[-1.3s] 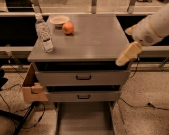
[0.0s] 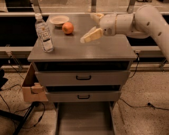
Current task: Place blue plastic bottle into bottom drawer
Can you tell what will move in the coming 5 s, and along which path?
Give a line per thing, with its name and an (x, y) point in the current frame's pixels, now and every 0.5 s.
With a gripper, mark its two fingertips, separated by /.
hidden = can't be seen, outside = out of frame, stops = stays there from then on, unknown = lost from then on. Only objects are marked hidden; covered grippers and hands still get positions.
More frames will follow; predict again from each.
clear plastic bottle with white cap: (44, 34) (44, 34) (44, 34) (44, 34) (44, 34) (44, 34) (43, 34) (43, 33) (46, 30) (55, 26) (63, 42)
robot gripper with yellow fingers: (82, 41)/(91, 15) (73, 41)/(83, 17) (65, 40)/(74, 19) (57, 41)/(66, 21) (49, 41)/(58, 22) (43, 43)/(51, 23) (37, 42)/(46, 26) (34, 39)/(43, 26) (37, 35)/(45, 25) (47, 33)/(54, 20) (54, 49)/(63, 35)

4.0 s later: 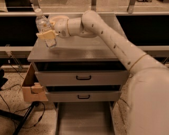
clear plastic bottle with white cap: (46, 30) (55, 26) (63, 42) (70, 68) (76, 93) (75, 95) (74, 101) (74, 107) (76, 110) stops
robot gripper with yellow fingers: (37, 35)/(45, 25) (47, 33)/(54, 20) (54, 49)/(63, 35) (60, 74)/(70, 60) (66, 98)/(78, 84) (65, 99)/(77, 86) (65, 105)/(75, 93) (67, 111)/(75, 100) (69, 114)/(77, 104) stops

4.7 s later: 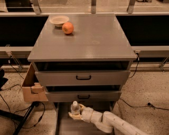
clear plastic bottle with white cap: (76, 110) (76, 110) (76, 110) (77, 111) (77, 112) (77, 112) (76, 113) stops
robot gripper with yellow fingers: (69, 113)/(77, 104) (70, 113)/(77, 104) (71, 114)/(78, 105) (72, 114)/(78, 106) (72, 115)/(78, 107) (72, 116)/(79, 107) (73, 119)/(79, 105) (73, 122)/(80, 104) (73, 123)/(79, 103) (75, 123)/(81, 104) (81, 125)/(87, 106)

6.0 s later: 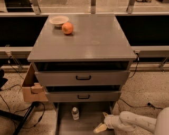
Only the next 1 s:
robot gripper with yellow fingers: (95, 132)/(103, 113) (98, 134)/(107, 114) (99, 134)/(108, 112)

